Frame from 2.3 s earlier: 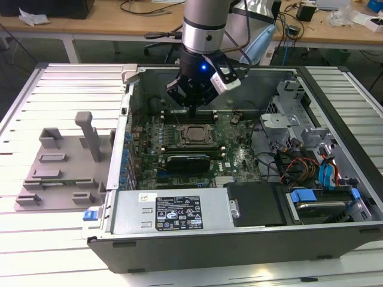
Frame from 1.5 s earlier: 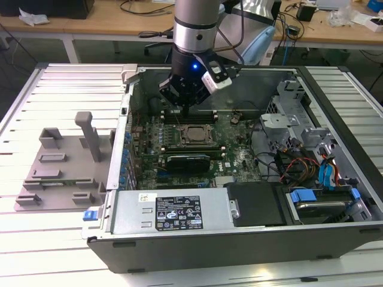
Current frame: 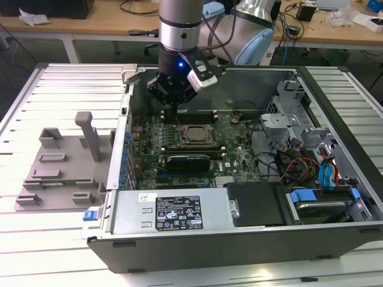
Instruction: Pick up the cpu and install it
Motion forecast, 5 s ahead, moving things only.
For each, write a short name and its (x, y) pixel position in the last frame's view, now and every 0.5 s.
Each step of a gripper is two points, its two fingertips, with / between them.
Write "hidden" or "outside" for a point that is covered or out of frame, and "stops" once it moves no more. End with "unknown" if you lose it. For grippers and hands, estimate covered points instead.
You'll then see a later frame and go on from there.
gripper: (172, 116)/(172, 116) (167, 115)/(166, 115) (166, 112)/(166, 112) (167, 112)/(167, 112) (169, 112)/(169, 112) (170, 112)/(170, 112) (171, 112)/(171, 112) (172, 112)/(172, 112) (173, 112)/(173, 112) (175, 112)/(174, 112) (177, 112)/(177, 112)

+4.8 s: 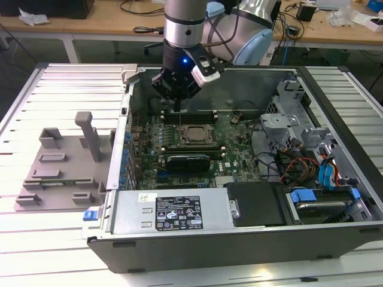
thin metal CPU socket lever: (180, 119) (183, 119) (186, 120) (188, 120) (191, 120) stops
gripper: (176, 112)/(176, 112) (179, 112)/(179, 112) (182, 112)/(181, 112) (182, 112)/(182, 112) (182, 113)/(182, 113) (182, 116)/(182, 116) (182, 118)/(182, 118) (182, 120)/(181, 120) (182, 121)/(181, 121) stops

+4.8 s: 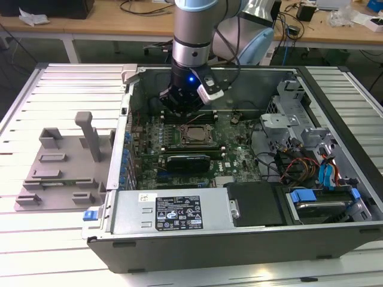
gripper: (181, 124)/(181, 124) (181, 123)/(181, 123) (182, 123)/(182, 123) (184, 124)/(184, 124) (186, 124)/(186, 124) (189, 124)/(189, 124) (192, 124)/(191, 124) (194, 124)/(194, 124) (197, 124)/(197, 124) stops

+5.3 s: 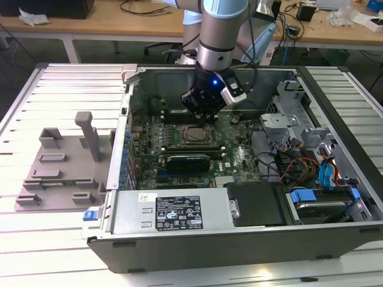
gripper: (200, 125)/(200, 125) (200, 126)/(200, 126) (201, 126)/(200, 126) (201, 126)/(201, 126) (202, 125)/(201, 125) (202, 124)/(202, 124) (203, 128)/(203, 128) (204, 134)/(204, 134) (204, 131)/(204, 131) (205, 127)/(205, 127) (205, 124)/(205, 125)

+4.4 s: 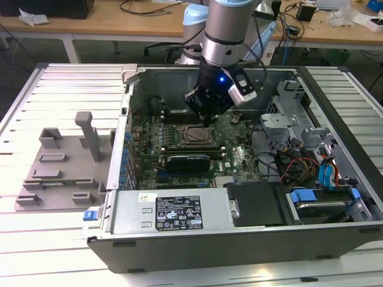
gripper: (205, 128)/(204, 128) (205, 125)/(205, 125) (205, 122)/(205, 122) (206, 120)/(206, 120) (206, 118)/(206, 118) (207, 114)/(206, 114) stops

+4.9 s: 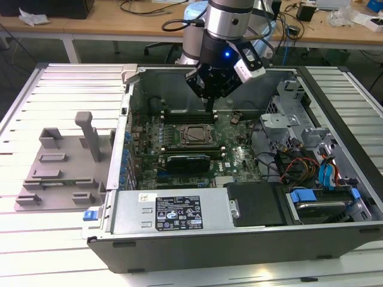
gripper: (207, 112)/(207, 112) (207, 114)/(207, 114) (208, 119)/(207, 119) (206, 122)/(206, 122) (205, 126)/(205, 126) (205, 129)/(205, 129) (205, 130)/(205, 130) (205, 132)/(205, 132) (205, 134)/(204, 134) (204, 137)/(204, 137) (203, 137)/(202, 137)

